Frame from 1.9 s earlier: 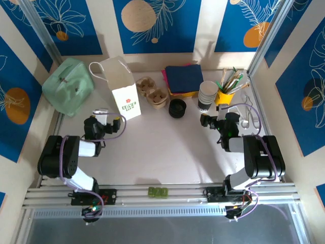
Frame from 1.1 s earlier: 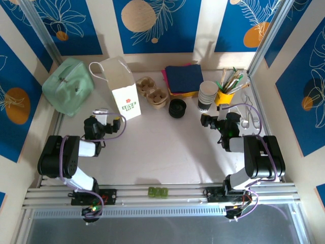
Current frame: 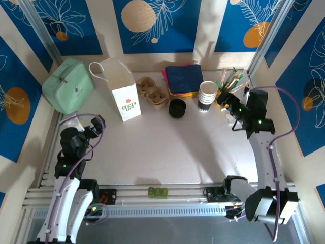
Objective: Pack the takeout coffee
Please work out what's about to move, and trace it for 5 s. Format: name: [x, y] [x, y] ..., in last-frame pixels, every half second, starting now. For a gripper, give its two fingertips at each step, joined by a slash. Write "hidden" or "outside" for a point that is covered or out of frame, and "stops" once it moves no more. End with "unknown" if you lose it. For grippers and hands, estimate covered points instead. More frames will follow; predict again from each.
green paper cup: [207, 92] [207, 92] [207, 92] [207, 92] [207, 92] [207, 92] [208, 87] [209, 81] [193, 90] [178, 128] [168, 136]
robot's left gripper: [81, 123]/[98, 116] [91, 116]/[107, 113] [92, 117]/[108, 115] [94, 118]/[110, 116] [94, 119]/[110, 116] [94, 119]/[110, 117] [95, 120]/[110, 117] [95, 120]/[110, 117] [95, 120]/[111, 117] [97, 120]/[112, 117] [98, 121]/[113, 117]
robot's right gripper: [221, 98]/[233, 108] [213, 84]/[225, 91] [213, 86]/[222, 91] [215, 87]/[223, 91] [215, 88]/[220, 90] [215, 89]/[218, 91] [216, 90]/[217, 90] [218, 82]/[219, 82] [207, 85]/[208, 85] [188, 123]/[189, 123] [177, 131]/[178, 131]

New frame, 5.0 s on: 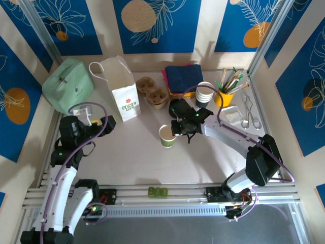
robot's left gripper: [98, 121]/[113, 117] [98, 121]/[113, 117] [99, 121]/[114, 118] [123, 116]/[137, 117] [156, 108]/[170, 110] [167, 107]/[177, 108] [167, 106]/[174, 106] [169, 106]/[174, 106] [170, 105]/[173, 105] stops
robot's right gripper: [177, 131]/[178, 131] [172, 134]/[174, 133] [169, 131]/[177, 130] [196, 117]/[204, 120] [206, 124]/[213, 128] [190, 128]/[198, 129] [191, 127]/[198, 128] stops

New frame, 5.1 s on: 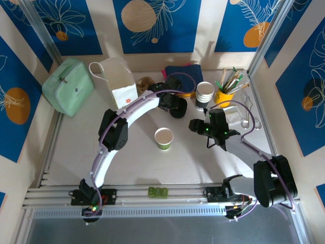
black plastic lid: [178, 106] [173, 106] [161, 110] [155, 116] [154, 117] [155, 117] [157, 117] [159, 116] [160, 117] [160, 118] [158, 119]
robot's left gripper: [171, 105]/[172, 105] [164, 105]/[165, 105] [153, 110]/[153, 110] [147, 116]/[148, 116] [147, 117]/[148, 117] [147, 117]/[148, 117] [142, 116]/[150, 116] [148, 115]/[153, 116] [153, 116]/[155, 116] [153, 118]/[155, 118] [152, 119]/[153, 119]
robot's right gripper: [192, 124]/[199, 126] [195, 122]/[202, 125] [180, 113]/[187, 116] [163, 116]/[171, 119] [159, 117]/[166, 119] [160, 118]/[163, 119] [162, 118]/[164, 119] [165, 118]/[166, 119] [166, 117]/[170, 118] [173, 112]/[178, 113] [176, 119]/[181, 115]

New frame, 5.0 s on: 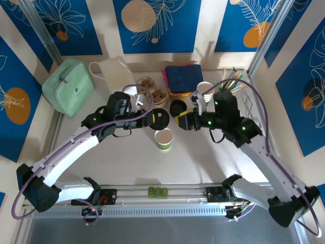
black plastic lid: [158, 119] [151, 121] [150, 124] [151, 124] [150, 123] [150, 123] [151, 123] [157, 118] [166, 117] [169, 128] [168, 131]
robot's left gripper: [152, 119]/[154, 119] [144, 122]/[146, 121] [144, 126]/[146, 125] [145, 126]/[146, 125] [145, 126]/[146, 125] [144, 125]/[146, 124] [141, 126]/[147, 122] [123, 119]/[134, 116] [124, 123]/[135, 120] [127, 125]/[137, 121] [128, 125]/[138, 121]
robot's right gripper: [175, 119]/[181, 115] [170, 131]/[172, 119] [160, 135]/[159, 125] [158, 131]/[157, 125] [159, 130]/[158, 125] [158, 128]/[157, 124] [158, 127]/[158, 126] [162, 125]/[162, 125] [176, 114]/[176, 114] [178, 128]/[178, 128] [175, 129]/[175, 130]

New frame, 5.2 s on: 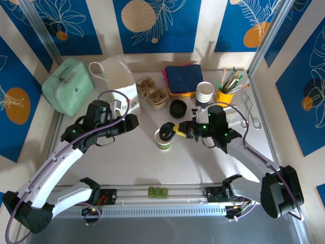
robot's left gripper: [128, 125]/[138, 121] [128, 126]/[138, 122] [128, 126]/[139, 122] [129, 126]/[139, 122] [129, 126]/[139, 122] [132, 130]/[143, 126] [144, 133]/[155, 132] [149, 136]/[159, 136] stops
robot's right gripper: [175, 129]/[175, 129] [174, 132]/[174, 133] [174, 133]/[175, 134] [174, 135]/[175, 137] [173, 138]/[175, 139] [172, 134]/[177, 137] [172, 135]/[176, 138] [169, 137]/[174, 139] stops

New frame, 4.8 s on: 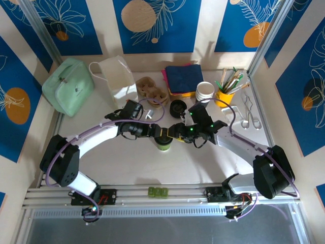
robot's left gripper: [152, 135]/[161, 135] [152, 135]/[161, 134] [152, 137]/[161, 136] [152, 137]/[160, 136] [151, 138]/[160, 137] [151, 139]/[160, 137] [150, 135]/[159, 135] [149, 135]/[157, 135] [150, 136]/[157, 135] [148, 134]/[156, 133] [121, 124]/[133, 122]
robot's right gripper: [168, 135]/[176, 138] [169, 135]/[177, 138] [169, 135]/[176, 138] [168, 135]/[175, 138] [168, 135]/[174, 138] [166, 136]/[173, 138] [166, 134]/[174, 136] [167, 135]/[174, 137] [166, 135]/[174, 137] [167, 131]/[175, 133] [158, 136]/[173, 135]

